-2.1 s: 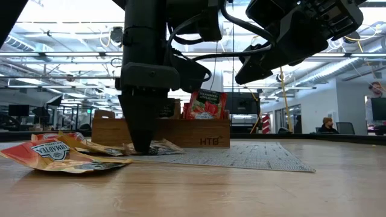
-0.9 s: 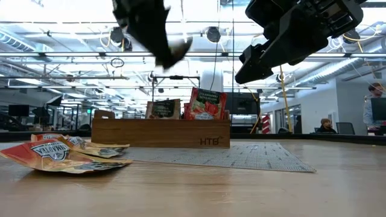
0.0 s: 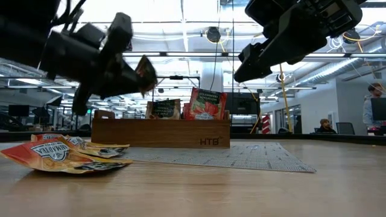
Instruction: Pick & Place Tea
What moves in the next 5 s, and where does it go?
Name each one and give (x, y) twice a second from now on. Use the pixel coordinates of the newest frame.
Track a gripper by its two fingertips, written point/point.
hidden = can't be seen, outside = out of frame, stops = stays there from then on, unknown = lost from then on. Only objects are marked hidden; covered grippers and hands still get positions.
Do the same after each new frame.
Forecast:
beige and dark green tea packet: (145, 76) (163, 91) (174, 94) (177, 99) (179, 101) (181, 102) stops
wooden tea box: (161, 133) (167, 133) (169, 133) (172, 133) stops
robot's left gripper: (148, 84)/(149, 83) (168, 99)/(169, 98) (172, 105)/(179, 96) (171, 114)/(180, 103) (177, 113)/(185, 102) (178, 112)/(192, 90) (179, 112)/(194, 88) (178, 115)/(193, 90) (180, 113)/(195, 87) stops
robot's right gripper: (254, 65)/(233, 79) (251, 62)/(231, 76) (251, 61)/(231, 76) (264, 52)/(239, 70) (267, 43)/(239, 63) (267, 43)/(239, 63) (267, 43)/(239, 63) (265, 44)/(238, 64) (208, 89)/(208, 93) (193, 95)/(197, 97) (185, 103)/(190, 104)

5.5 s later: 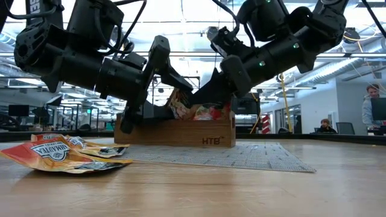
beige and dark green tea packet: (182, 103) (184, 99) (182, 97) (178, 94) (178, 94) (179, 102) stops
robot's left gripper: (180, 113)/(195, 86) (186, 99)/(198, 69) (173, 87)/(187, 63) (166, 75)/(180, 53) (166, 75)/(179, 55) (166, 74)/(179, 54) (168, 73)/(181, 51) (164, 89)/(176, 71) (175, 76)/(184, 69) (186, 78)/(192, 79) (191, 80)/(194, 79)
robot's right gripper: (187, 102)/(187, 102) (188, 103)/(188, 103) (190, 100)/(190, 100) (184, 89)/(184, 89) (192, 94)/(192, 94) (193, 104)/(193, 104) stops

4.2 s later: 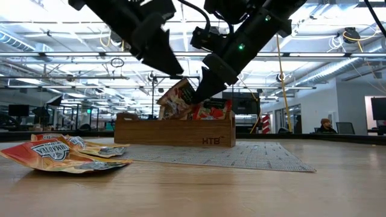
beige and dark green tea packet: (177, 101) (177, 101) (177, 102) (178, 103) (179, 103) (180, 102) (177, 99) (170, 96) (164, 93) (166, 98) (173, 108)
robot's left gripper: (178, 74)/(184, 73) (190, 79)/(195, 78) (192, 81)/(193, 81) (188, 86)/(191, 85) (188, 91)/(193, 89) (190, 91)/(190, 91) (190, 89)/(190, 89) (186, 73)/(186, 73) (167, 69)/(167, 69) (168, 85)/(168, 85) (183, 97)/(183, 97)
robot's right gripper: (192, 103)/(192, 103) (192, 103)/(192, 103) (192, 103)/(192, 103) (192, 104)/(192, 104) (192, 104)/(192, 104) (192, 103)/(192, 103) (191, 71)/(191, 71) (210, 62)/(210, 62) (216, 53)/(216, 53) (214, 51)/(214, 51) (212, 48)/(212, 48)

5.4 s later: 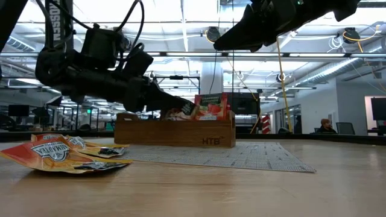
beige and dark green tea packet: (179, 115) (177, 116) (175, 115) (173, 114) stops
robot's left gripper: (186, 103)/(186, 103) (184, 104)/(184, 104) (181, 92)/(184, 92) (179, 114)/(179, 114) (177, 116)/(177, 116) (177, 115)/(177, 116) (141, 58)/(135, 53) outside outside outside outside
robot's right gripper: (212, 47)/(212, 47) (213, 48)/(213, 48) (213, 49)/(213, 49) (213, 49)/(213, 49) (214, 51)/(214, 51) (214, 50)/(214, 50) (213, 50)/(213, 50) (215, 54)/(215, 54) (218, 59)/(218, 59) stops

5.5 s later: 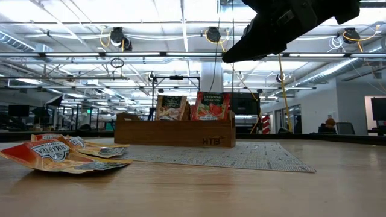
beige and dark green tea packet: hidden hidden hidden hidden hidden hidden (160, 74) (165, 85) (170, 97) (175, 109) (173, 118)
robot's left gripper: outside outside outside outside outside (125, 22)/(125, 22) (169, 72)/(170, 72) (182, 90)/(183, 90) (182, 109)/(183, 109) (180, 115)/(185, 114) (177, 105)/(190, 103)
robot's right gripper: (221, 60)/(221, 60) (221, 60)/(221, 60) (221, 61)/(221, 61) (221, 61)/(221, 61) (225, 68)/(225, 68) (230, 76)/(230, 76) (232, 86)/(232, 86) (243, 82)/(243, 82) (246, 75)/(246, 75) stops

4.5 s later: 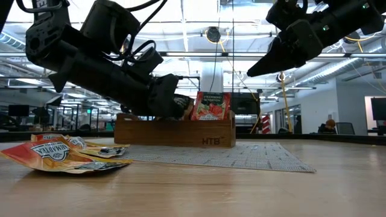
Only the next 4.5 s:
beige and dark green tea packet: (175, 109) (173, 118) (170, 132) (167, 142) (166, 141) (162, 138) (158, 136) (149, 129) (142, 90) (157, 102)
robot's left gripper: (180, 115)/(185, 114) (177, 105)/(190, 103) (159, 83)/(173, 82) (160, 121)/(165, 117) (165, 134)/(169, 137) (163, 133)/(177, 136) (144, 139)/(151, 143) (121, 125)/(121, 125) (125, 88)/(125, 88) (141, 97)/(141, 97)

